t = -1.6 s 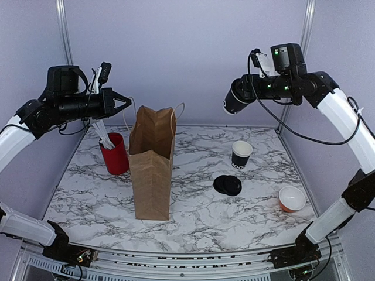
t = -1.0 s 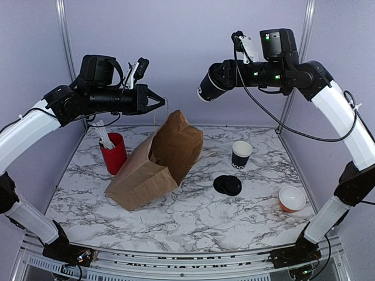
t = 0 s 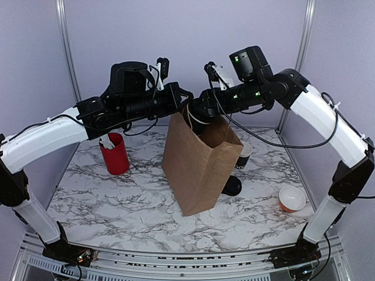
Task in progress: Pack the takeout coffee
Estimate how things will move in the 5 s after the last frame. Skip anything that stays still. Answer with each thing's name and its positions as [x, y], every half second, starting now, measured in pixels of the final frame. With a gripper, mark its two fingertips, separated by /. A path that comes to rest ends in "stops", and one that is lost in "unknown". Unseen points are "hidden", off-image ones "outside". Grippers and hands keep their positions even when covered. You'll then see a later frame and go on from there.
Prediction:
brown paper bag: [199, 160] [188, 168] [176, 176] [168, 179] [166, 181] [165, 181] [167, 180] [172, 179] [176, 178] stops
black lidded coffee cup: [200, 117] [194, 127] [188, 137] [177, 149] [170, 161] [169, 164] [169, 166] [171, 167] hidden hidden hidden
robot's left gripper: [191, 96]/[191, 96] [179, 99]/[179, 99] [176, 112]/[176, 112] [150, 117]/[156, 114] [121, 136]/[129, 132] [128, 183]/[134, 184] [133, 212]/[136, 213] [146, 219]/[149, 220] [159, 217]/[161, 217] [159, 216]/[162, 217] [160, 213]/[162, 214]
robot's right gripper: [194, 109]/[210, 107] [183, 130]/[199, 126] [178, 138]/[194, 133] [166, 144]/[183, 139] [155, 157]/[172, 150] [154, 158]/[171, 151] [154, 159]/[171, 151] [155, 159]/[172, 151] [161, 165]/[178, 156] [166, 172]/[183, 164] [166, 177]/[183, 168]

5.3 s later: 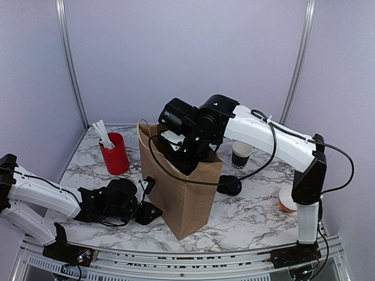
brown paper bag: [180, 179] [185, 181] [187, 183] stops
robot's left gripper: [159, 212]/[162, 213] [158, 211]/[161, 212] [155, 204]/[158, 205] [134, 157]/[139, 156] [129, 144]/[133, 144] [136, 135]/[140, 135] [139, 135]/[139, 135] [134, 136]/[134, 136] stops
robot's right gripper: [168, 177]/[185, 168] [172, 186]/[189, 177] [173, 189]/[189, 180] [173, 189]/[189, 180] [172, 189]/[188, 180] [172, 189]/[188, 180] [172, 189]/[188, 180] [174, 188]/[191, 179] [178, 193]/[194, 183] [177, 192]/[193, 183] [175, 190]/[194, 179]

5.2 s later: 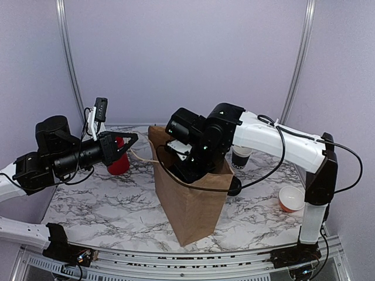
robot's left gripper: [137, 136]/[137, 136] [137, 135]/[137, 135] [136, 135]/[136, 135] [136, 136]/[136, 136] [136, 137]/[136, 137] [128, 134]/[136, 133] [108, 126]/[123, 122] [90, 128]/[112, 118] [81, 130]/[97, 119] [91, 134]/[99, 127] [96, 133]/[100, 130]
robot's right gripper: [174, 188]/[193, 177] [169, 176]/[189, 165] [164, 165]/[185, 153] [158, 152]/[179, 139] [155, 124]/[177, 116] [147, 97]/[166, 92] [182, 70]/[204, 69] [215, 80]/[237, 83] [223, 91]/[243, 95] [228, 96]/[248, 99] [231, 97]/[251, 101]

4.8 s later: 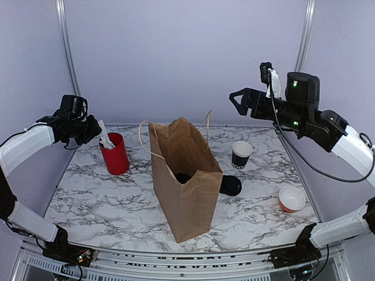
white wrapped straw: [108, 144] [108, 144] [108, 144] [106, 141] [102, 135] [94, 124] [90, 104] [111, 90] [137, 96] [161, 133] [178, 180]
robot's left gripper: [95, 134]/[100, 129] [98, 134]/[101, 132] [100, 133]/[100, 133] [99, 126]/[99, 126] [90, 116]/[90, 116] [78, 102]/[78, 102] [71, 85]/[71, 85] [100, 65]/[100, 65] [116, 63]/[116, 63] [145, 87]/[146, 87] [143, 89]/[149, 90]

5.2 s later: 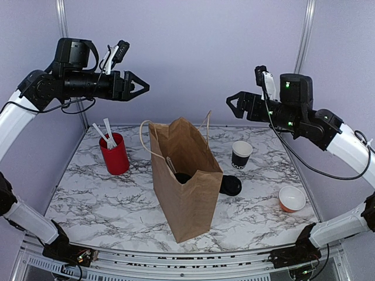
robot's left gripper: [134, 87]/[149, 88] [100, 103]/[121, 97] [93, 139]/[115, 134] [90, 158]/[111, 154] [84, 160]/[105, 157] [73, 161]/[95, 156] [60, 166]/[81, 160] [65, 161]/[85, 156] [66, 157]/[86, 153] stops
robot's right gripper: [228, 100]/[249, 104] [240, 121]/[262, 125] [255, 137]/[276, 141] [271, 152]/[290, 156] [288, 156]/[305, 163] [279, 157]/[299, 159] stops

